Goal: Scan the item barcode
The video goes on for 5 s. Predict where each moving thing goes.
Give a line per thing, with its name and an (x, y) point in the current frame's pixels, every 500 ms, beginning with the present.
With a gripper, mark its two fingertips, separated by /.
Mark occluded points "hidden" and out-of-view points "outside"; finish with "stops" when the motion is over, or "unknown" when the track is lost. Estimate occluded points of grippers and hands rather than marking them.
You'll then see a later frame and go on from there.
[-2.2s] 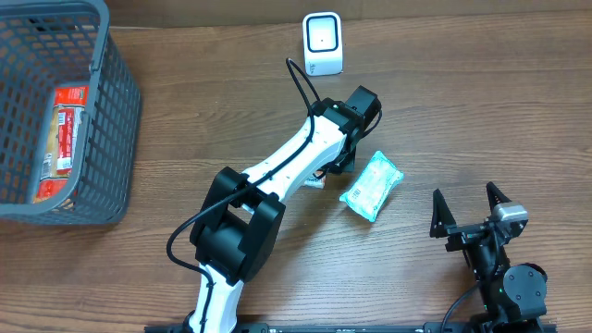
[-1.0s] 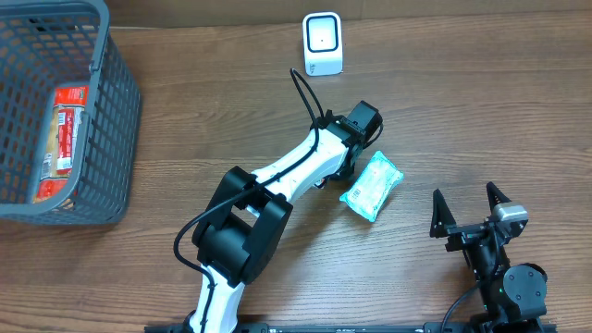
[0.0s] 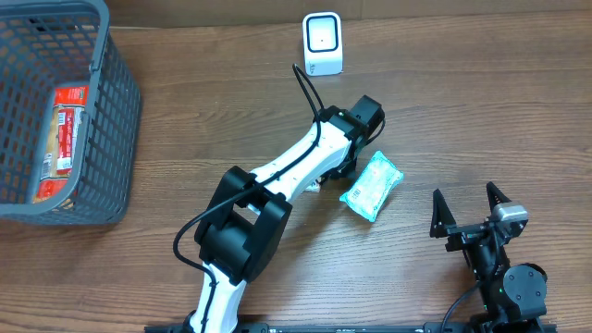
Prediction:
spaghetti pack with red ends: (59, 146) (59, 146) (59, 146) (59, 146) (59, 146) (59, 146) (61, 144) (58, 135) (27, 102) (32, 83) (152, 125)
thin red stick packet: (65, 141) (65, 141) (65, 141) (65, 141) (65, 141) (65, 141) (64, 139) (63, 136) hidden hidden (145, 120)
robot's left gripper: (323, 171)/(323, 171) (291, 146)/(291, 146) (48, 59)/(102, 22) outside/(46, 84) (10, 137)/(56, 114) (33, 147)/(75, 134) (52, 151)/(91, 140) (67, 142)/(74, 140) (38, 98)/(44, 96) outside (177, 116)/(183, 114)

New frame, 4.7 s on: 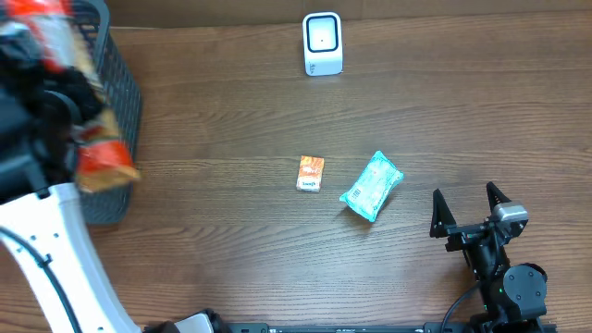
spaghetti pack with red ends: (74, 91) (204, 148) (253, 174) (262, 184) stops
thin red stick packet: (65, 85) (198, 144) (251, 166) (272, 175) (287, 180) (292, 181) stops
robot's left gripper: (75, 87)/(81, 83) (217, 147)/(222, 146) (254, 178)/(258, 178) (252, 185)/(278, 182) (248, 160)/(282, 156) (197, 132)/(233, 120) (162, 142)/(203, 121) stops
robot's right gripper: (438, 192)/(487, 184) (438, 192)/(487, 184) (438, 192)/(487, 184) (438, 192)/(487, 184) (438, 192)/(487, 184) (438, 192)/(487, 184) (437, 192)/(487, 184) (447, 192)/(496, 187) (450, 152)/(505, 152) (409, 168)/(432, 175) (394, 174)/(415, 182)

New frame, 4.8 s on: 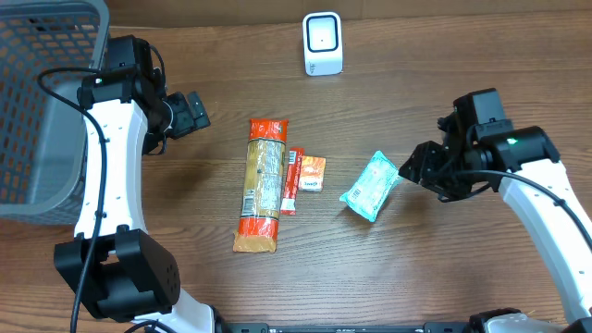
teal wipes packet: (372, 186) (371, 186) (371, 186) (361, 192) (346, 202) (331, 211) (331, 216) (347, 214) (362, 221) (368, 228) (368, 228)
robot's right gripper: (401, 174)/(422, 182) (383, 174)/(404, 181) (383, 182)/(397, 187) (385, 184)/(395, 188) (383, 185)/(383, 185) (348, 196)/(348, 196) (336, 213)/(336, 213) (351, 207)/(351, 207) (372, 207)/(373, 207) (356, 208)/(365, 205) (347, 211)/(372, 203)

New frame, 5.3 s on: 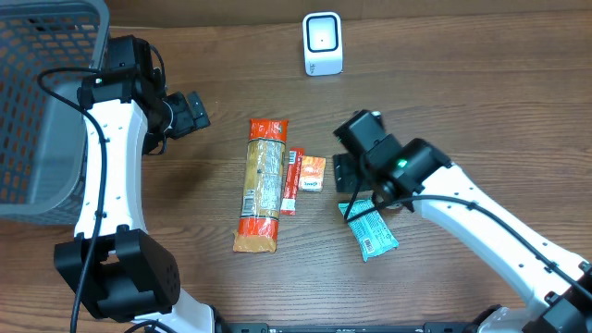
robot's right gripper: (342, 172)/(377, 167) (383, 175)/(419, 180) (382, 178)/(416, 184) (386, 187)/(416, 188) (385, 199)/(426, 193) (385, 199)/(416, 197) (382, 197)/(423, 186) (347, 138)/(373, 134) (317, 145)/(347, 143) (321, 162)/(335, 163) (314, 178)/(325, 178)

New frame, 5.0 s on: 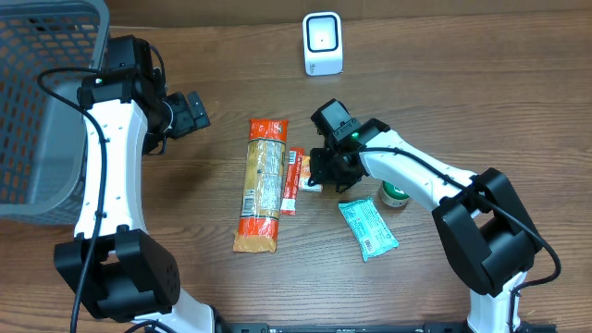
small orange tissue pack: (312, 174) (312, 174) (312, 175) (316, 175) (325, 172) (330, 162) (333, 168) (335, 175) (335, 176) (335, 177) hidden
robot's right gripper: (314, 178)/(325, 178) (315, 176)/(326, 177) (318, 177)/(326, 178) (325, 178)/(325, 178) (335, 171)/(335, 171) (341, 166)/(341, 166) (340, 173)/(340, 173) (341, 178)/(341, 178) (340, 180)/(342, 178) (335, 186)/(345, 176) (316, 193)/(341, 171)

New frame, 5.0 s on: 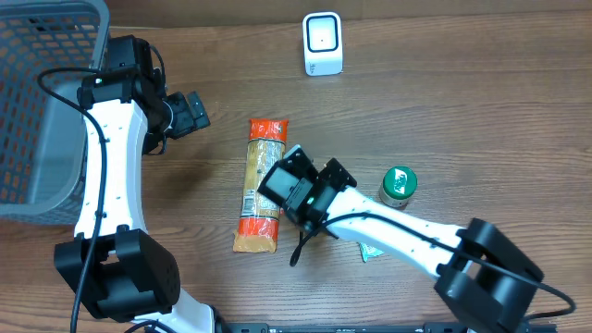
robot's right gripper: (316, 193)/(341, 171) (331, 183)/(360, 165) (329, 187)/(351, 174) (330, 186)/(348, 175) (333, 190)/(346, 182) (327, 190)/(336, 186) (311, 197)/(333, 193) (317, 192)/(345, 186) (356, 159)/(400, 158) (386, 155)/(433, 163) (382, 161)/(427, 172)

